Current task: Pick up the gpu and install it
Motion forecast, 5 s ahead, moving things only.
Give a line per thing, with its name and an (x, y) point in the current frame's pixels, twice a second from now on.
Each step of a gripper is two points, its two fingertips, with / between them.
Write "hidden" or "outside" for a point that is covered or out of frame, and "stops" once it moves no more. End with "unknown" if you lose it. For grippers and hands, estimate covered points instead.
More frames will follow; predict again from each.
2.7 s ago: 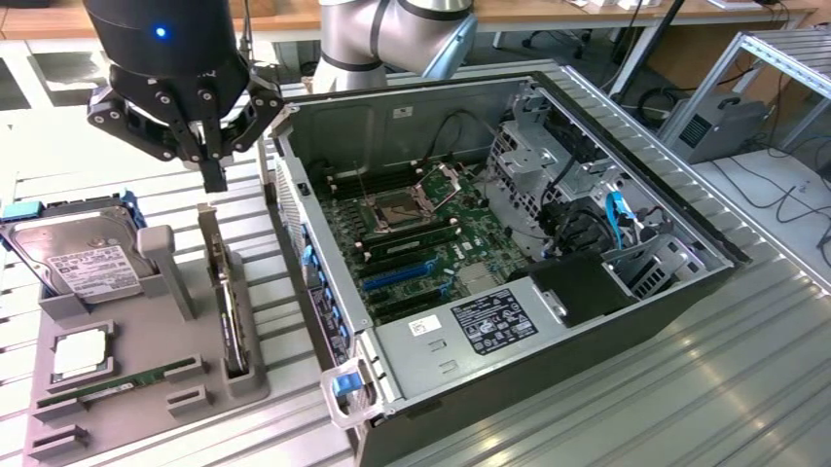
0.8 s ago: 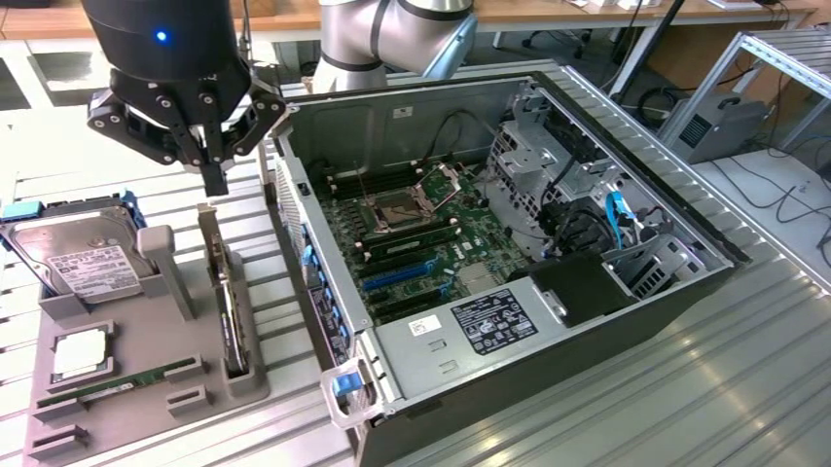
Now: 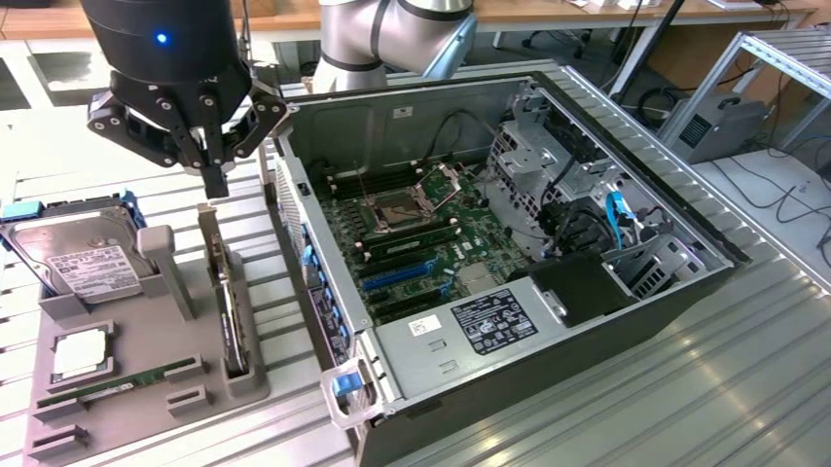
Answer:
gripper: (220, 189)/(219, 189) (220, 190)/(219, 190) (220, 191)/(219, 191) (221, 194)/(220, 194) (222, 198)/(221, 198) (224, 207)/(223, 208) (225, 210)/(224, 210) stops

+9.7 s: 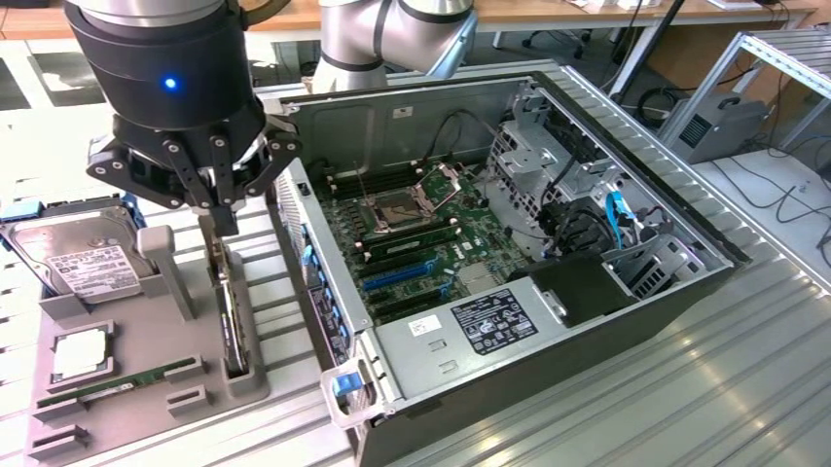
gripper: (229, 227)/(228, 227) (230, 228)/(229, 228) (230, 229)/(229, 229) (230, 231)/(230, 231) (229, 233)/(228, 233) (225, 233)/(224, 234) (221, 234)/(220, 235) (217, 235)/(216, 236) (211, 237)/(210, 237) stops

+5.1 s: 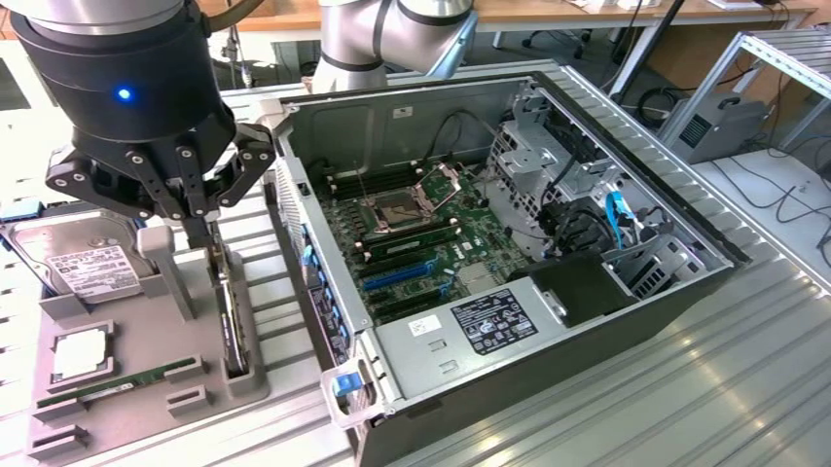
gripper: (205, 238)/(204, 238) (205, 238)/(204, 238) (205, 238)/(204, 238) (208, 238)/(201, 239) (221, 235)/(187, 241) (230, 232)/(176, 242) (230, 232)/(176, 242) (230, 231)/(176, 241) (229, 227)/(176, 236) stops

